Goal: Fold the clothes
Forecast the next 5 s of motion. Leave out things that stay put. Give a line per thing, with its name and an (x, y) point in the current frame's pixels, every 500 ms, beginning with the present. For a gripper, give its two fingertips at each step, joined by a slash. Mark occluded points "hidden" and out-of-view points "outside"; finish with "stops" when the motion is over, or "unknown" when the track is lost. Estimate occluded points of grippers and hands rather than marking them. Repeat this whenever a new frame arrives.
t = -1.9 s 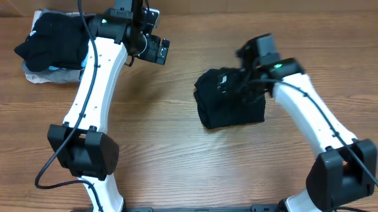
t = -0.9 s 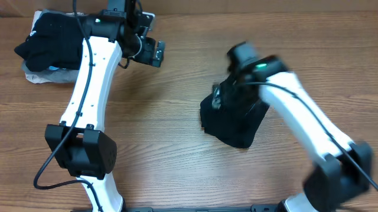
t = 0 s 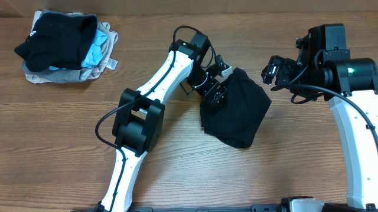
folded black garment: (235, 108) (242, 110) (216, 81) (189, 51) (125, 41) (61, 31) (60, 34) (59, 38) (58, 40) stops
robot's left gripper: (212, 93)/(227, 104) (229, 109)/(241, 116) (233, 115)/(234, 116) (181, 50)/(182, 50) (59, 11)/(60, 10) (58, 23)/(58, 22) (62, 49)/(67, 42) (19, 77)/(43, 56) (20, 21)/(54, 19) (45, 33)/(74, 33) (40, 31)/(70, 31)
robot's right gripper: (263, 75)/(292, 86) (266, 80)/(296, 90) (274, 75)/(305, 87) (276, 79)/(306, 93) (266, 85)/(294, 97) (265, 86)/(292, 98) (265, 86)/(292, 98) (265, 84)/(292, 96) (265, 84)/(292, 96) (265, 86)/(293, 98) (269, 83)/(297, 95)

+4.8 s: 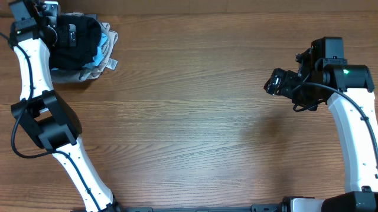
robot's left gripper: (47, 35)/(75, 35) outside (8, 11)/(47, 2) (10, 15)/(50, 6) (10, 15)/(50, 6) (11, 15)/(50, 6) (10, 15)/(50, 6) (10, 15)/(50, 6) (10, 15)/(50, 6) (10, 15)/(50, 6) (13, 18)/(52, 9)
robot's right gripper: (265, 88)/(292, 99) (304, 42)/(342, 55) outside outside (371, 101)/outside (304, 96)/(339, 99) (289, 112)/(321, 113) (279, 116)/(308, 118) (274, 119)/(302, 119) stops

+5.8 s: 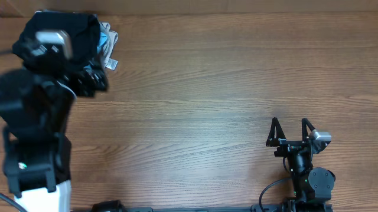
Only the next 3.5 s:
robot's left gripper: (59, 49)/(102, 51) (89, 100)/(127, 106) (95, 114)/(132, 120) (106, 123)/(137, 127) stops

